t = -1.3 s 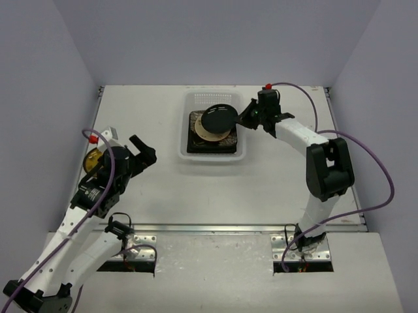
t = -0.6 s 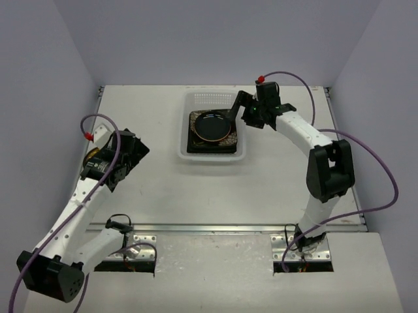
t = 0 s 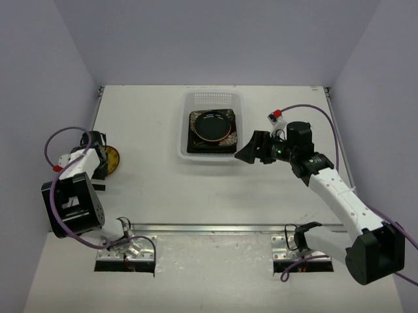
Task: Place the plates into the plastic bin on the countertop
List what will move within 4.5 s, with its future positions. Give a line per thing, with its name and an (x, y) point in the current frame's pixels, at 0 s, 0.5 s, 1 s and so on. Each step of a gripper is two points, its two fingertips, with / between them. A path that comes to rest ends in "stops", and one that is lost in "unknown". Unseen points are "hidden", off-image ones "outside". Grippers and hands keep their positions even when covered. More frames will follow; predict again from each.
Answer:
yellow patterned plate: (101, 160) (101, 160) (102, 160) (107, 149) (122, 131) (154, 113) (206, 115) (212, 124) stops
robot's left gripper: (99, 190)/(102, 169) (100, 189)/(101, 169) (101, 181)/(102, 171) (104, 166)/(104, 166) (108, 147)/(108, 147) (163, 108)/(163, 108) (190, 116)/(190, 116) (188, 118)/(204, 111) (132, 122)/(157, 117) (113, 155)/(139, 150)
robot's right gripper: (236, 155)/(251, 154) (236, 158)/(248, 155) (235, 156)/(247, 153) (241, 159)/(255, 154) (249, 161)/(264, 155) (252, 158)/(269, 154) (258, 160)/(278, 158) (258, 161)/(277, 159) (279, 159)/(305, 159) (288, 163)/(314, 163)

